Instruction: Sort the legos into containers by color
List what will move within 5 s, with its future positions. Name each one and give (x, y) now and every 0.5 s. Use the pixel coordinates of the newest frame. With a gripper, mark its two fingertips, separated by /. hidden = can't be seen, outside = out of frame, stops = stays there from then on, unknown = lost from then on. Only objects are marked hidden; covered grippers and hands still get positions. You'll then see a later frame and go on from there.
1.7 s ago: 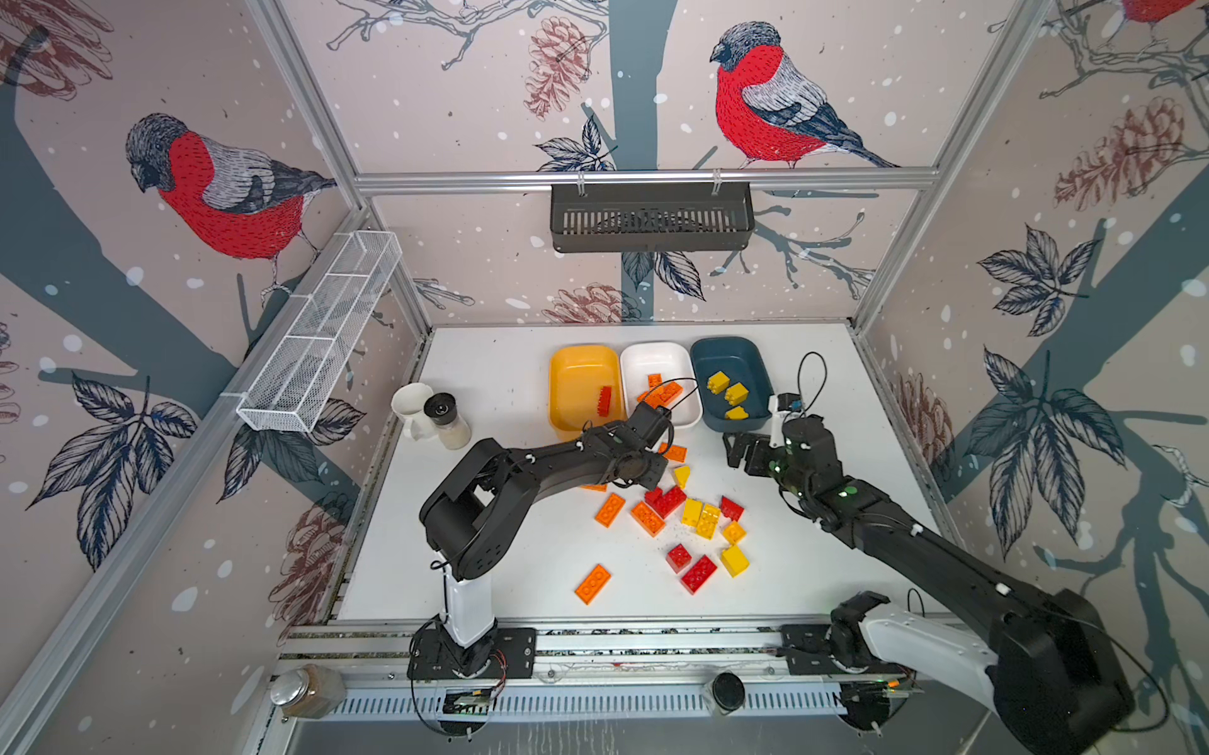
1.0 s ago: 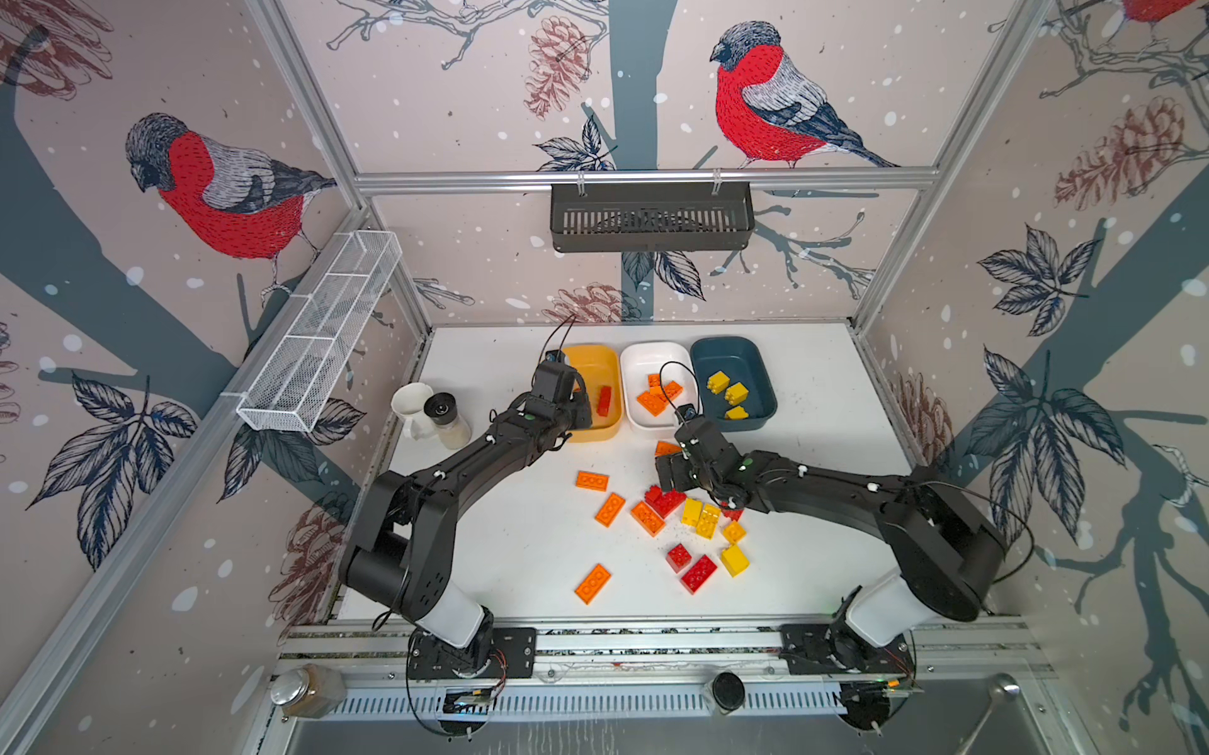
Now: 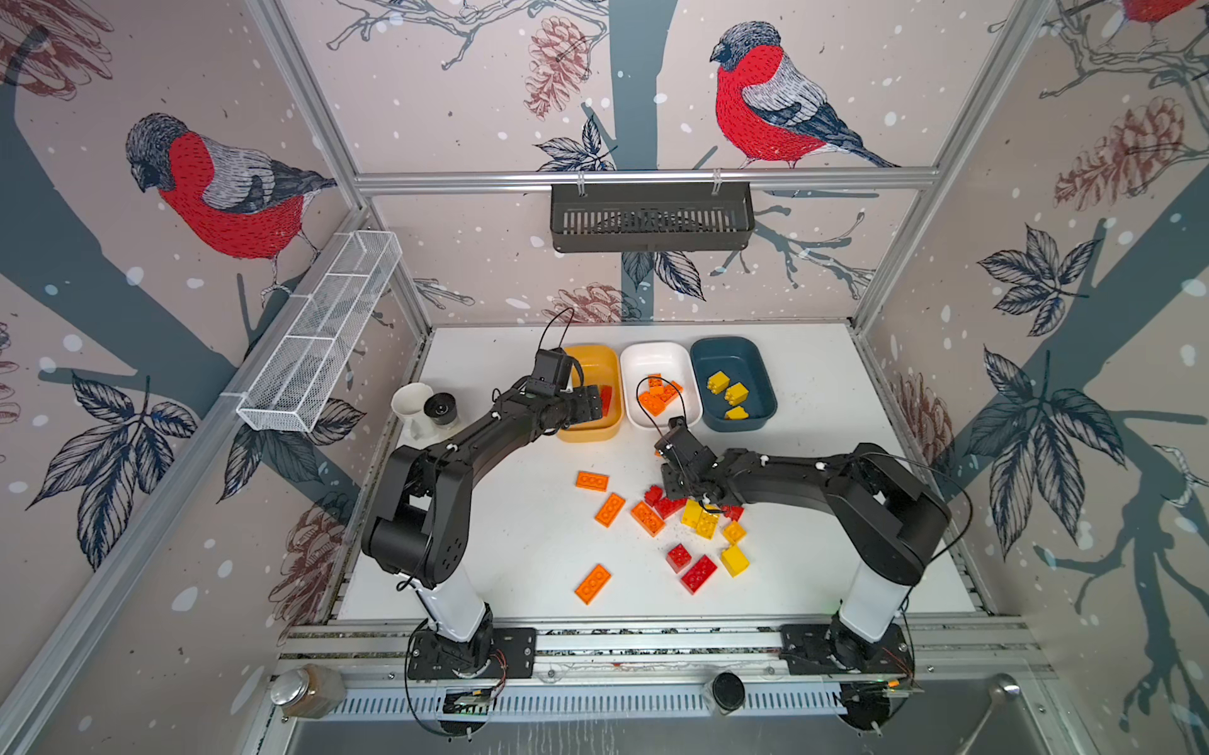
left gripper: (601, 387)/(601, 419) (610, 393)/(610, 426) (620, 399)/(620, 432) (625, 406)/(625, 440) (623, 411)/(623, 445) (624, 415)/(623, 449) (638, 431)/(635, 465) (663, 469)/(653, 501) (671, 481)/(659, 506) (663, 475)/(653, 499) (655, 469)/(647, 492)
right gripper: (663, 476)/(671, 498) (694, 455)/(698, 477) (724, 434)/(726, 455) (746, 398)/(746, 419) (731, 376)/(731, 404) (726, 368)/(726, 400) (750, 393)/(747, 425) (793, 410)/(782, 440) (790, 410)/(784, 440) (774, 414)/(772, 443) (758, 417)/(760, 446)

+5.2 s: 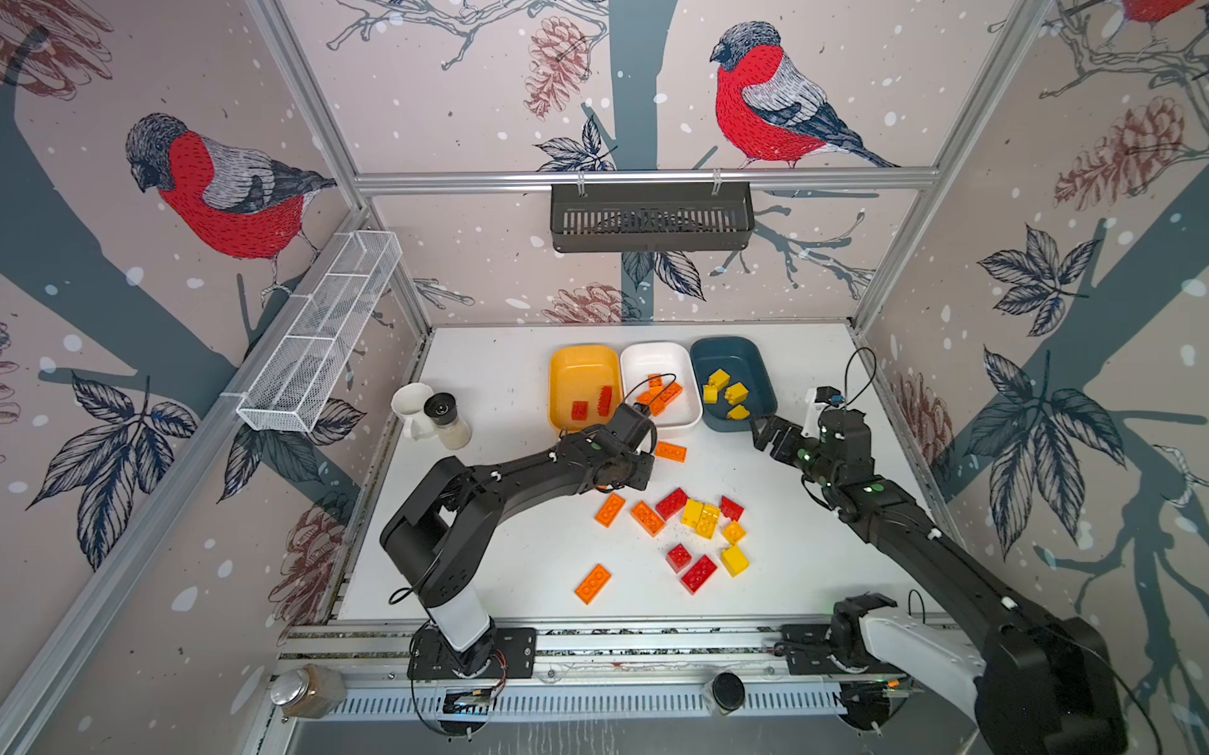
long orange brick: (671, 451) (671, 451) hidden hidden hidden hidden (667, 445) hidden hidden (674, 419) (674, 419)
left gripper: (652, 466)/(644, 489) (607, 413)/(605, 435) (596, 385)/(595, 408) (601, 377)/(603, 409) (602, 381)/(605, 413) (603, 385)/(607, 417) (602, 389)/(606, 421) (594, 421)/(598, 450) (600, 450)/(603, 483) (604, 456)/(607, 491) (615, 463)/(613, 496)
right gripper: (752, 419)/(756, 447) (684, 438)/(698, 470) (651, 450)/(668, 478) (641, 459)/(658, 485) (644, 460)/(658, 484) (649, 461)/(662, 483) (660, 454)/(673, 476) (659, 417)/(671, 440) (649, 380)/(657, 404) (652, 378)/(658, 409) (715, 394)/(711, 425)

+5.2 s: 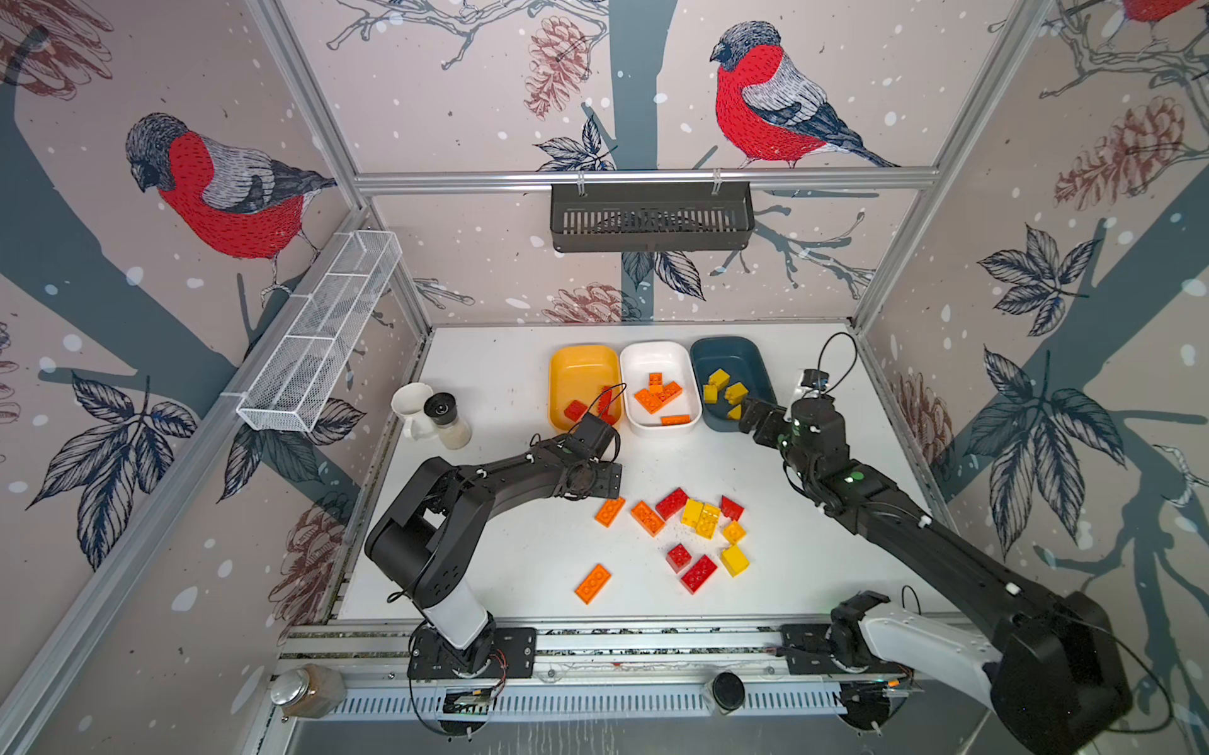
left gripper: (620, 466)/(616, 498) (615, 470)/(609, 495) (625, 451)/(622, 476) (661, 402)/(659, 425) (676, 383)/(673, 404) (684, 366)/(682, 400) (674, 372)/(673, 406) (641, 384)/(643, 418) (622, 391)/(625, 425) stops
right gripper: (750, 400)/(741, 428) (782, 397)/(770, 427) (776, 408)/(767, 438) (746, 417)/(744, 449) (741, 427)/(741, 459) (731, 432)/(735, 466) (718, 438)/(722, 474) (713, 466)/(717, 502) (713, 487)/(717, 521) stops

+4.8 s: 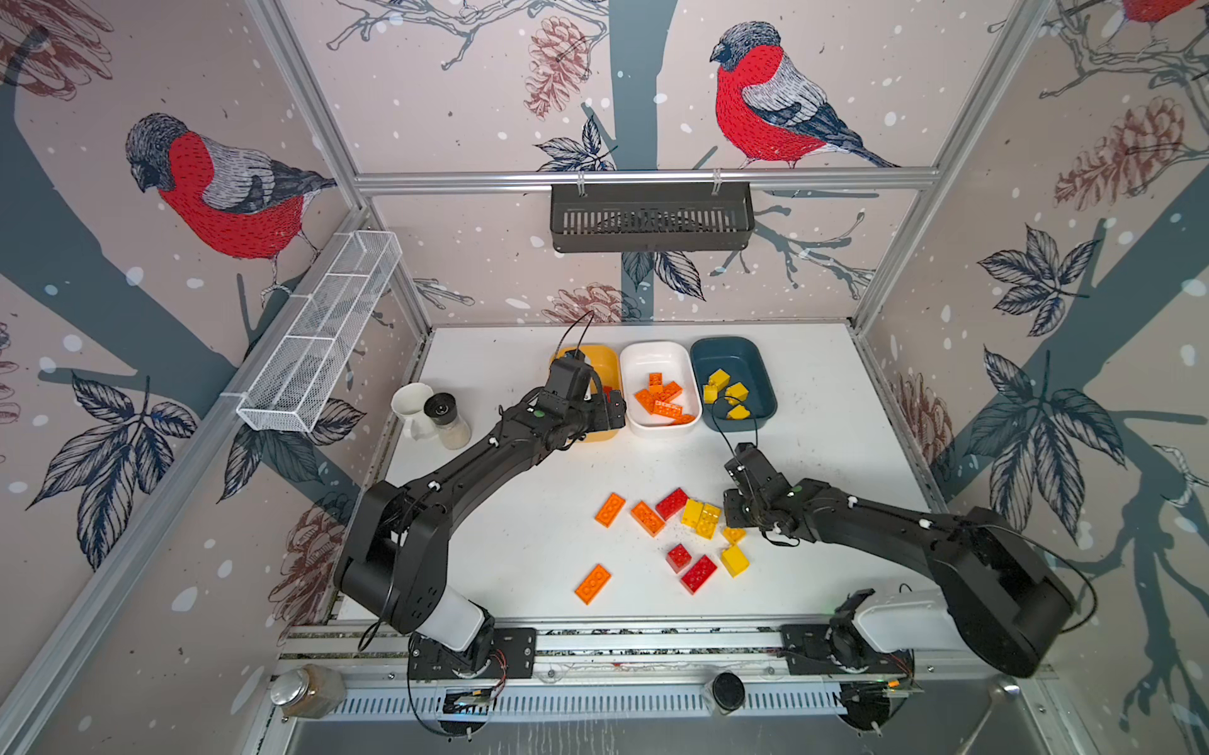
left gripper: (622, 393)/(623, 427) (616, 396)/(618, 428) (584, 404)/(589, 434) (574, 426)/(580, 456) (596, 435)/(601, 465) (607, 430)/(611, 462) (609, 430)/(614, 461) (610, 428)/(614, 461) (613, 430)/(617, 462) (629, 436)/(631, 472) (646, 470)/(638, 506)
right gripper: (725, 500)/(729, 527) (701, 487)/(708, 512) (606, 430)/(614, 451) (575, 410)/(586, 437) (665, 442)/(669, 478) (738, 479)/(736, 512) (728, 496)/(725, 530) (722, 512)/(722, 547) (722, 520)/(724, 544) (723, 485)/(727, 508) (721, 425)/(724, 446)

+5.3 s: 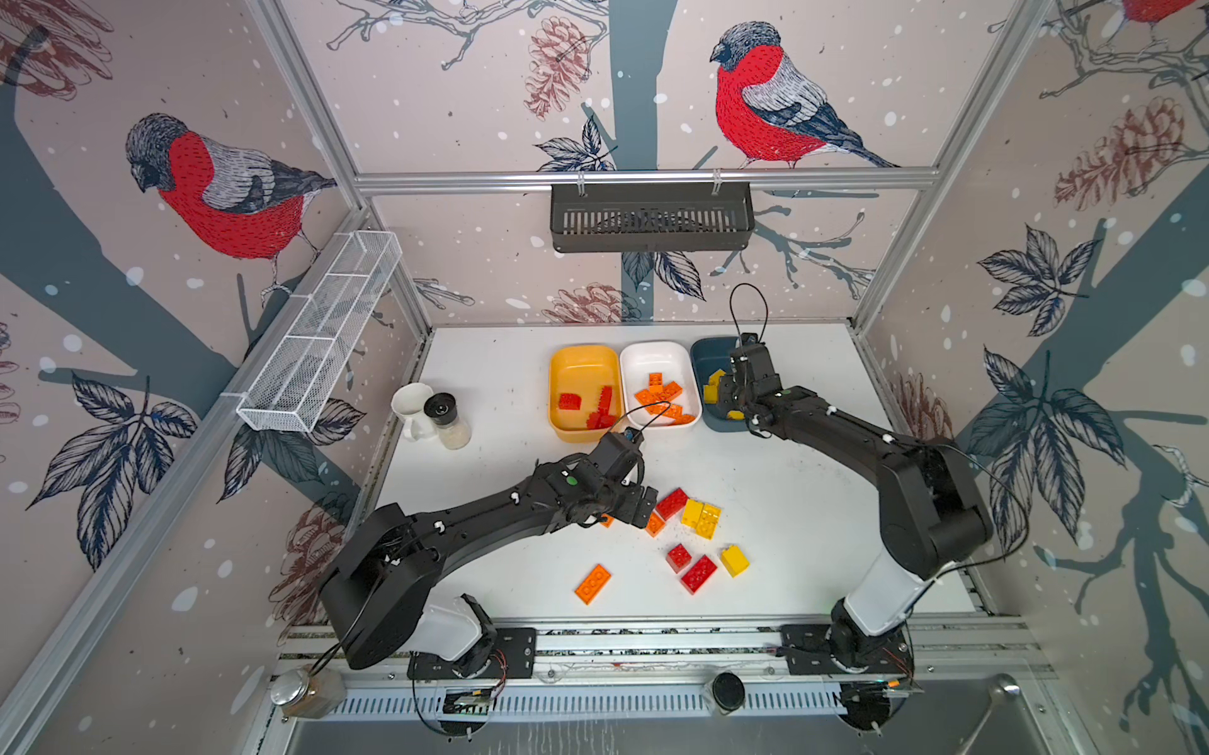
long orange brick: (648, 517) hidden hidden hidden hidden hidden hidden hidden (659, 364) stops
left gripper: (656, 491)/(642, 527) (661, 504)/(644, 535) (666, 517)/(645, 544) (669, 508)/(649, 533) (670, 466)/(656, 492) (673, 421)/(664, 447) (683, 373)/(676, 395) (688, 370)/(679, 396) (680, 434)/(666, 462) (677, 481)/(657, 506) (682, 495)/(660, 519)
right gripper: (720, 389)/(722, 410) (746, 393)/(743, 417) (772, 398)/(764, 424) (786, 402)/(775, 431) (781, 406)/(773, 437) (776, 408)/(770, 441) stops

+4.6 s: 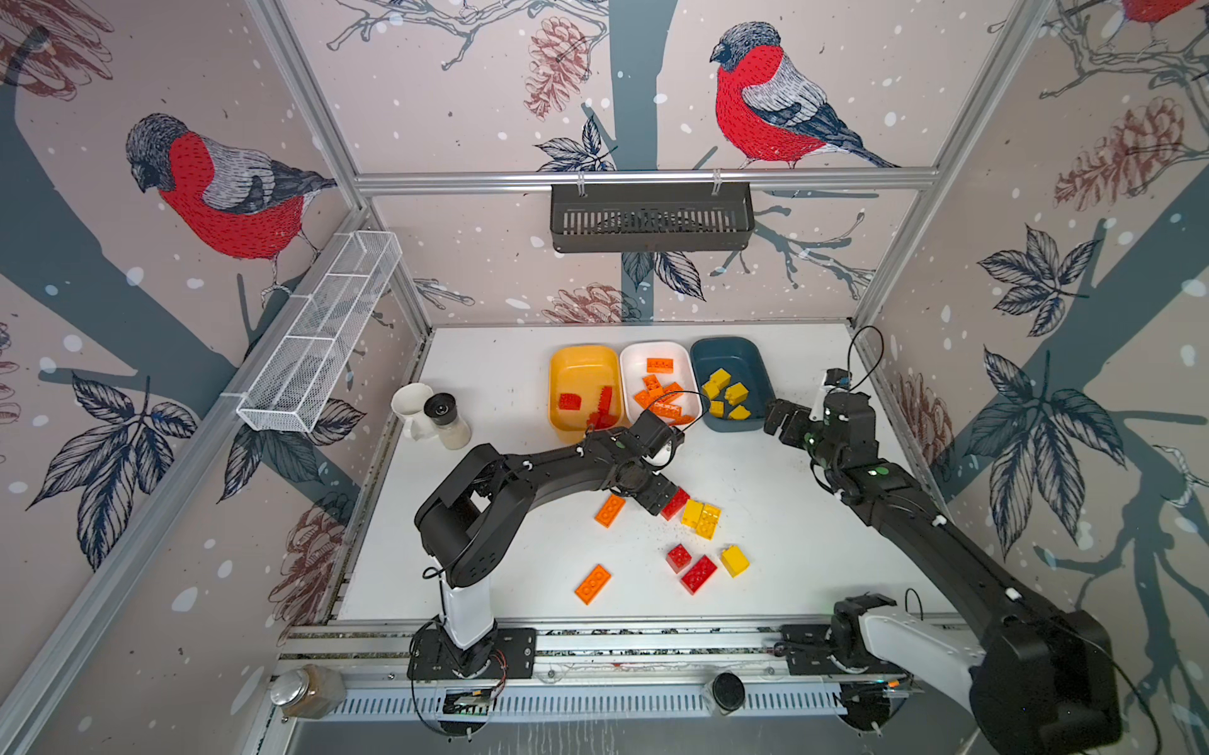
long red brick: (673, 502) (678, 508) (678, 506) (672, 491) (667, 479) hidden hidden hidden hidden (595, 404) (595, 404)
small yellow brick: (691, 512) (695, 517) (695, 516) (696, 512) (697, 510) (697, 510) hidden hidden hidden hidden (729, 404)
left gripper: (676, 489)/(656, 513) (684, 496)/(661, 521) (684, 509)/(664, 530) (676, 496)/(657, 517) (644, 460)/(632, 482) (606, 410)/(604, 433) (609, 387)/(609, 413) (610, 384)/(613, 415) (608, 394)/(611, 426) (607, 403)/(609, 437) (609, 429)/(608, 465)
right gripper: (771, 400)/(765, 432) (773, 400)/(765, 432) (773, 400)/(765, 432) (750, 415)/(748, 447) (712, 449)/(717, 483) (679, 488)/(689, 524) (678, 499)/(688, 530) (684, 488)/(692, 512) (701, 441)/(707, 464) (719, 394)/(722, 415) (723, 367)/(724, 396)

